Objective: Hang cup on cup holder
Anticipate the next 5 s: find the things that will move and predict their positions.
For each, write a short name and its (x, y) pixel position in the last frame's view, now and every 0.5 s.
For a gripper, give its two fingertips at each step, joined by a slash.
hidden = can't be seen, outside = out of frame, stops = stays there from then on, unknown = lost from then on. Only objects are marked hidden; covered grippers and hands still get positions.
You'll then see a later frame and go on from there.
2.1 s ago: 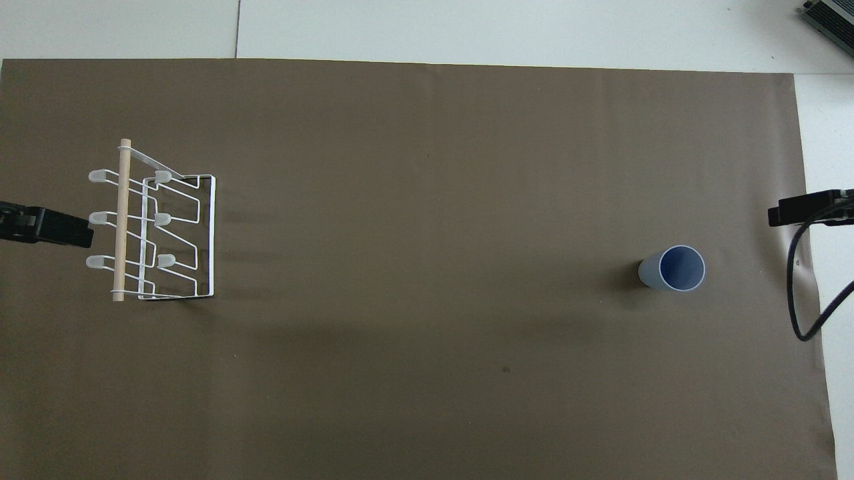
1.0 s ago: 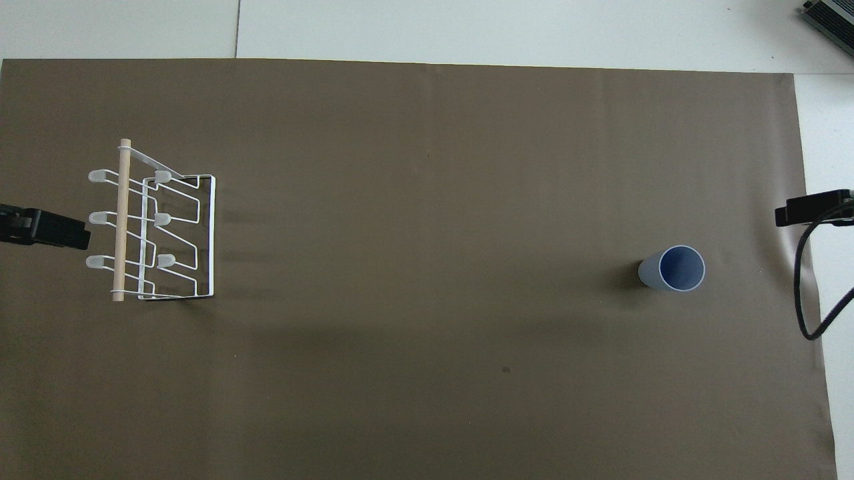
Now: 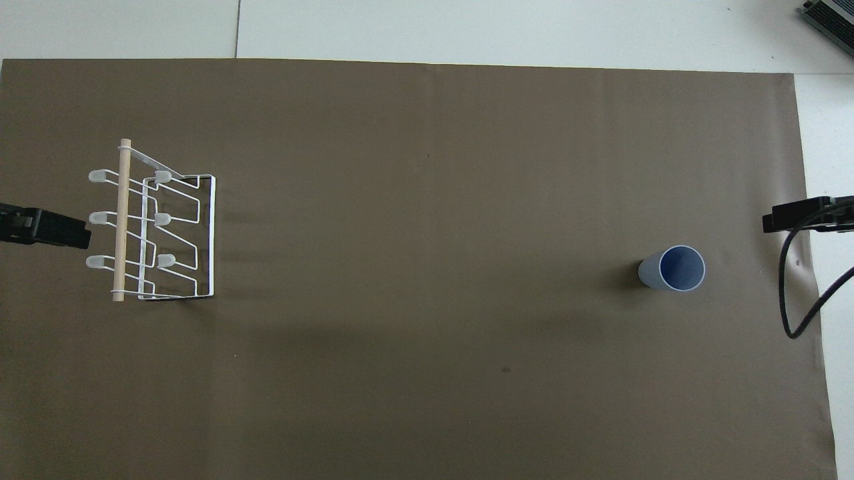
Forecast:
robot's left gripper: (79, 238)/(0, 229) (80, 238)/(1, 229) (81, 239)/(2, 230) (82, 239)/(4, 231) (85, 240)/(7, 231) (88, 240)/(11, 232) (91, 240)/(14, 232) (93, 240)/(17, 235) stops
robot's right gripper: (838, 224)/(769, 224) (787, 234)/(725, 235) (743, 241)/(685, 245) (718, 255)/(663, 260) (701, 265)/(649, 271) (690, 271)/(639, 276) (680, 276)/(631, 282) (675, 279)/(627, 285) (662, 281)/(634, 284) (651, 282)/(643, 283) (651, 281)/(648, 281)

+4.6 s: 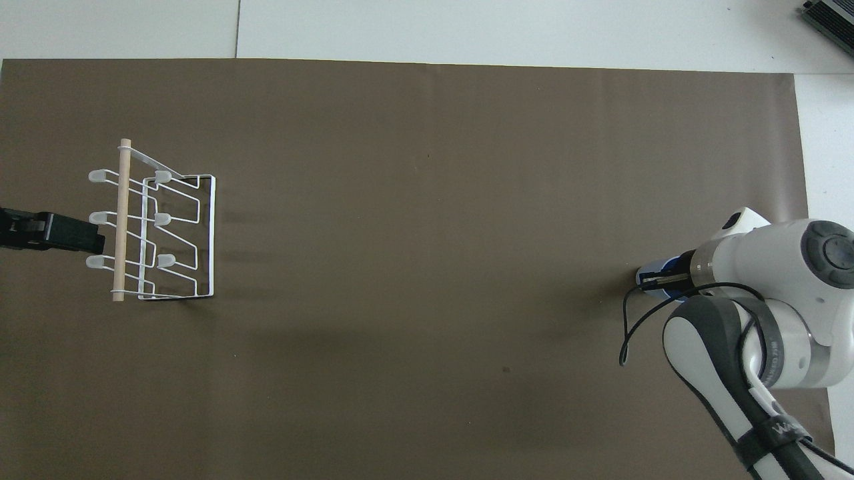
blue plastic cup: (670, 277) (669, 277) (643, 261) (600, 245) (509, 236) (425, 240) (340, 232) (305, 244) stops
robot's left gripper: (94, 243)/(18, 239) (95, 243)/(19, 240) (98, 242)/(22, 240) (113, 215)/(51, 239) (148, 179)/(113, 234) (170, 164)/(170, 242) (200, 176)/(207, 254) (234, 188)/(235, 266) (246, 193)/(246, 271) (281, 195)/(279, 273) (281, 187)/(280, 264)
robot's right gripper: (652, 281)/(648, 281) (651, 280)/(648, 280) (633, 263)/(630, 263) (591, 239)/(589, 239) (510, 235)/(508, 235) (426, 229)/(424, 228) (333, 228)/(330, 227) (298, 241)/(295, 239) stops

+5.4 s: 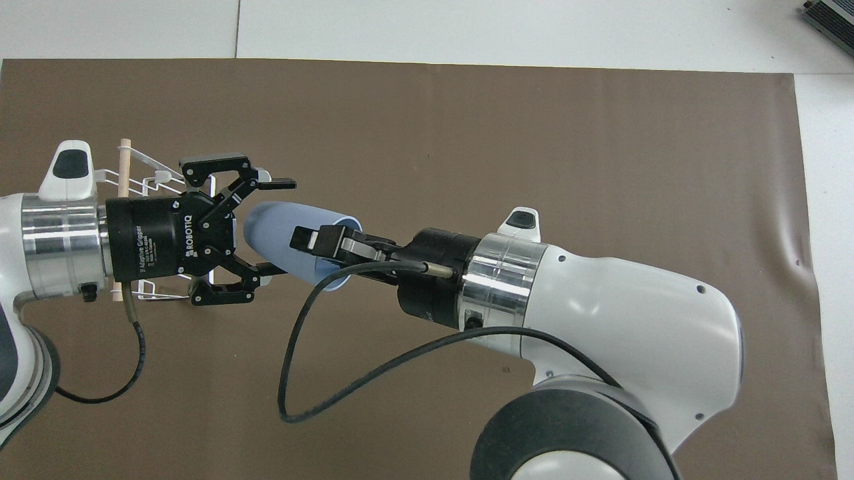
blue plastic cup: (303, 243) (305, 239) (302, 239) (281, 240) (236, 237) (189, 227) (150, 201) (134, 168) (141, 153) (149, 155) (157, 163)
robot's left gripper: (291, 185)/(291, 261) (294, 193)/(294, 250) (294, 194)/(293, 251) (285, 200)/(280, 254) (232, 195)/(222, 242) (185, 189)/(158, 228) (145, 153)/(106, 184) (142, 129)/(96, 152) (144, 116)/(100, 135) (153, 121)/(109, 138) (162, 130)/(120, 146)
robot's right gripper: (299, 239)/(295, 238) (301, 235)/(298, 234) (302, 236)/(297, 234) (320, 245)/(286, 225) (330, 247)/(287, 220) (361, 226)/(317, 201) (425, 185)/(385, 160) (535, 137)/(496, 111) (604, 145)/(548, 144) (680, 173)/(623, 181) (720, 205)/(659, 215)

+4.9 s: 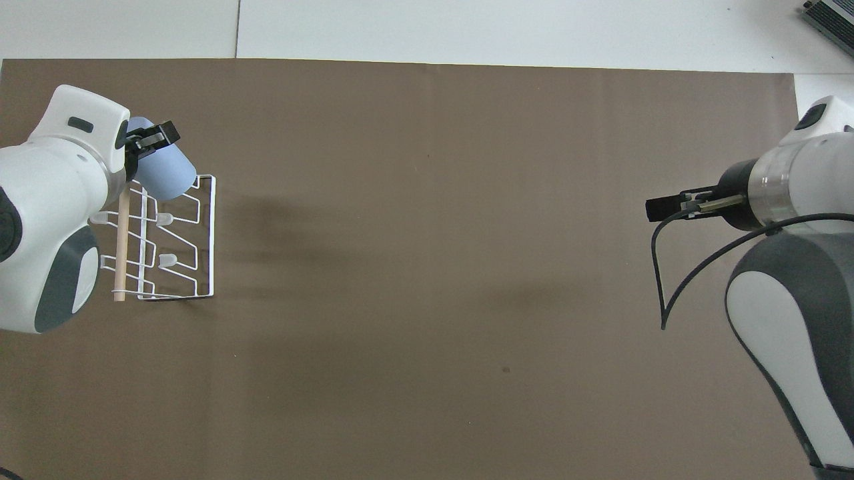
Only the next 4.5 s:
blue plastic cup: (157, 161) (156, 165) (165, 174) (180, 187) stops
robot's left gripper: (162, 129)/(120, 145) (160, 135)/(117, 150) (158, 139)/(114, 152) (166, 140)/(108, 157) (155, 127)/(95, 149) (125, 152)/(55, 162) (126, 188)/(54, 192) (103, 206)/(24, 209) (95, 206)/(15, 205) (99, 216)/(21, 215)
robot's right gripper: (708, 198)/(649, 207) (752, 214)/(686, 224) (785, 223)/(715, 233) (803, 224)/(730, 232) (802, 224)/(729, 232) (800, 223)/(728, 231) (795, 202)/(722, 206) stops

